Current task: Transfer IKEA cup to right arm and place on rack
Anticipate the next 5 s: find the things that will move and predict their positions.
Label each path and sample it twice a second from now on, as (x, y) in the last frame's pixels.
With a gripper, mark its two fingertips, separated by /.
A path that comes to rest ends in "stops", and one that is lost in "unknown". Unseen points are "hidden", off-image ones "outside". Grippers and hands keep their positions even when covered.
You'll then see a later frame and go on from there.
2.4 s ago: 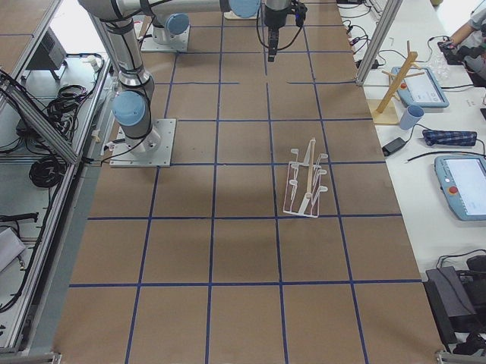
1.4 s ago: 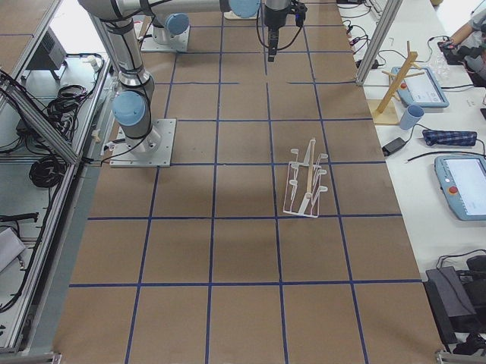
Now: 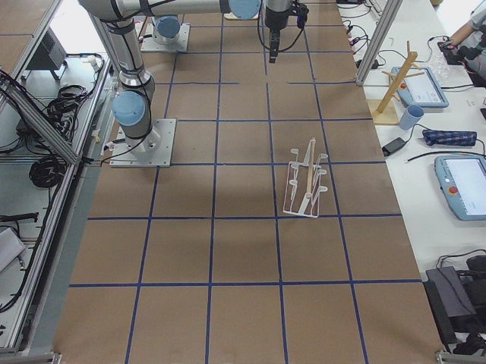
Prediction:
right gripper: (273, 63)/(273, 58) (273, 68)/(273, 63) (277, 54)/(277, 52) (282, 36)/(280, 38) (287, 18)/(284, 25) (285, 11)/(282, 19) (281, 7)/(278, 14) (278, 3)/(275, 10) stops

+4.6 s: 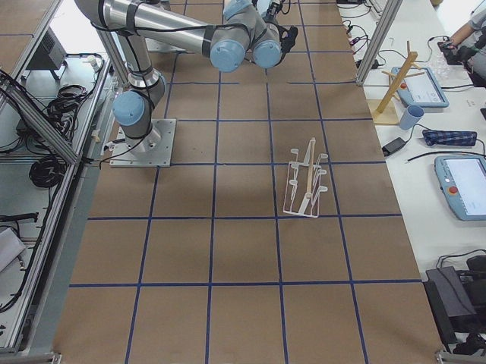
light blue cup: (264, 7) (264, 6) (265, 6) (267, 13) (271, 48) (275, 84) (281, 108) (289, 127) (295, 143) (295, 148) (295, 153)
right gripper: (276, 2)/(273, 9) (276, 2)/(273, 8) (277, 2)/(274, 8) (278, 10)/(275, 15) (279, 49)/(277, 49) (281, 88)/(279, 83) (286, 112)/(285, 105) (294, 127)/(293, 121) (301, 141)/(299, 135) (301, 146)/(300, 141) (299, 149)/(298, 143)
left gripper: (256, 6)/(270, 5) (256, 5)/(270, 4) (256, 5)/(271, 4) (257, 6)/(272, 4) (262, 8)/(275, 5) (266, 11)/(278, 6) outside outside outside outside outside

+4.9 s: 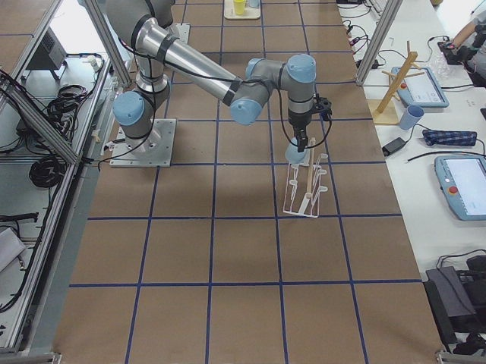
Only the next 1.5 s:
right gripper: (301, 152)/(300, 146) (288, 133)/(287, 127) (274, 115)/(275, 109) (264, 100)/(264, 94)

